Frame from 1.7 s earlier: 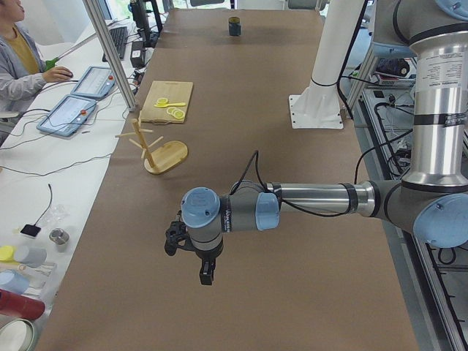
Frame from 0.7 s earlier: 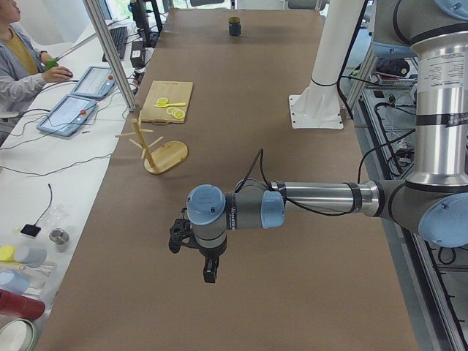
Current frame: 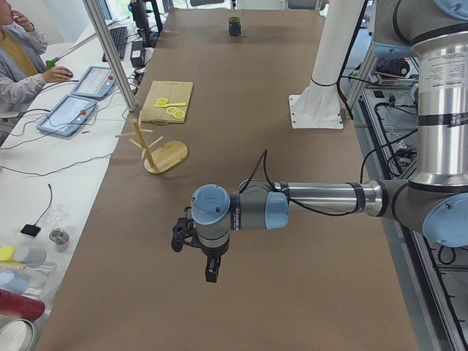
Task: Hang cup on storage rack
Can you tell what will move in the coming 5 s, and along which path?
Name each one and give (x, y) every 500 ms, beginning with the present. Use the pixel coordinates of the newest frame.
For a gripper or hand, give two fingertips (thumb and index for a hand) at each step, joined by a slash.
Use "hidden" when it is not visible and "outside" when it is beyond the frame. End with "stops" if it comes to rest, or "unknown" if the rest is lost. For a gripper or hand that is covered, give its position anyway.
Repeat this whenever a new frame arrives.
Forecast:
dark teal cup with yellow interior: (235, 26) (235, 26) (235, 26) (235, 26) (231, 27) (226, 28) (223, 35) (228, 57) (233, 78) (235, 87) (237, 97)
hand on the right: (15, 19)/(12, 12) (26, 20)/(24, 14) (37, 21)/(36, 16) (83, 31)/(88, 27) (105, 34)/(113, 32) (99, 30)/(105, 27) (94, 26)/(99, 23) (91, 24)/(96, 20) (89, 21)/(94, 16) (90, 22)/(95, 18) (92, 24)/(97, 20)
robot's left gripper: (214, 276)/(219, 247) (215, 275)/(220, 247) (216, 276)/(221, 247) (216, 277)/(221, 249) (216, 277)/(221, 248) (214, 273)/(220, 244) (210, 269)/(217, 241) stops
robot's right gripper: (236, 8)/(236, 3) (235, 13)/(235, 8) (234, 21)/(234, 16) (234, 23)/(234, 20) (231, 22)/(231, 22) (223, 22)/(223, 22) (221, 28)/(221, 28) (223, 48)/(222, 48) (231, 73)/(231, 72) (235, 87)/(235, 87) (236, 95)/(236, 95)

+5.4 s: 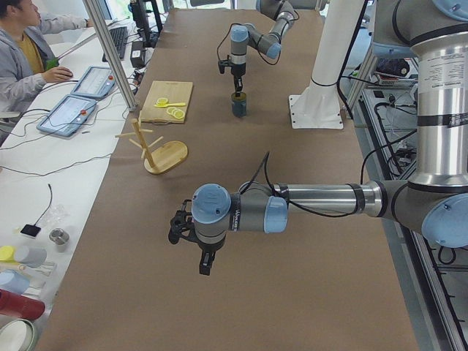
robot's left gripper: (207, 267)/(214, 239) (207, 242)/(215, 216) (200, 208)/(213, 187) (198, 163)/(214, 147) (209, 137)/(226, 126) (229, 116)/(245, 108) (244, 110)/(257, 102) (241, 112)/(254, 105) (241, 112)/(253, 105) (240, 112)/(251, 106) (238, 111)/(248, 106)
robot's right gripper: (236, 97)/(236, 96) (237, 97)/(235, 91) (228, 76)/(227, 70) (223, 51)/(222, 46) (223, 42)/(221, 36) (221, 37)/(220, 31) (219, 32)/(218, 27) (219, 32)/(218, 26) (221, 31)/(220, 25) stops

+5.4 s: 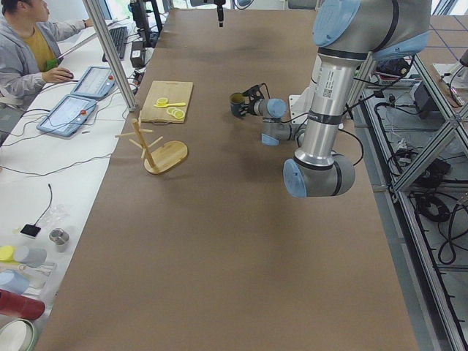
dark teal cup with yellow interior: (238, 105) (228, 95) (218, 86) (204, 82) (184, 87) (164, 92) (151, 96) (141, 98) (139, 103) (138, 108) (137, 113)
robot's left gripper: (240, 109)/(244, 107) (241, 104)/(243, 102) (230, 90)/(232, 87) (212, 87)/(214, 83) (192, 91)/(191, 86) (175, 96)/(174, 92) (161, 99)/(158, 96) (152, 101)/(148, 99) (146, 105)/(142, 104) (145, 113)/(141, 112) (148, 116)/(144, 115)
robot's right gripper: (222, 28)/(221, 22) (221, 26)/(220, 21) (221, 24)/(220, 19) (220, 19)/(220, 14) stops

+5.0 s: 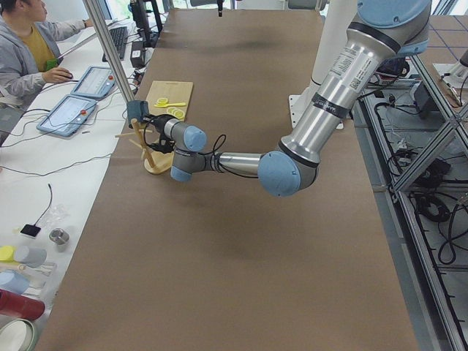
robot's left gripper: (148, 116)/(144, 115) (152, 119)/(148, 118) (157, 121)/(146, 118) (171, 122)/(154, 113) (180, 140)/(172, 120) (169, 169)/(175, 146) (135, 193)/(147, 169) (130, 204)/(140, 179) (154, 214)/(164, 189) (178, 234)/(187, 209) (192, 245)/(197, 219)
robot's right gripper: (221, 17)/(220, 12) (221, 17)/(220, 12) (221, 17)/(220, 12) (220, 17)/(220, 12) (220, 17)/(219, 12) (219, 15)/(218, 10) (218, 14)/(217, 8) (219, 14)/(218, 8) (220, 13)/(220, 7) (221, 11)/(222, 4) (223, 7)/(223, 1)

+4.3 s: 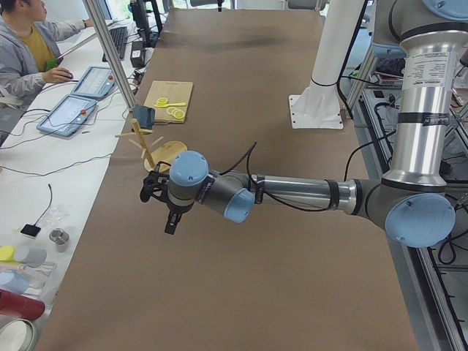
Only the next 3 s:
robot's left gripper: (170, 227)/(180, 203) (187, 241)/(193, 216) (196, 246)/(200, 221) (198, 248)/(202, 222) (199, 246)/(202, 221) (197, 241)/(202, 216) (196, 238)/(201, 212)

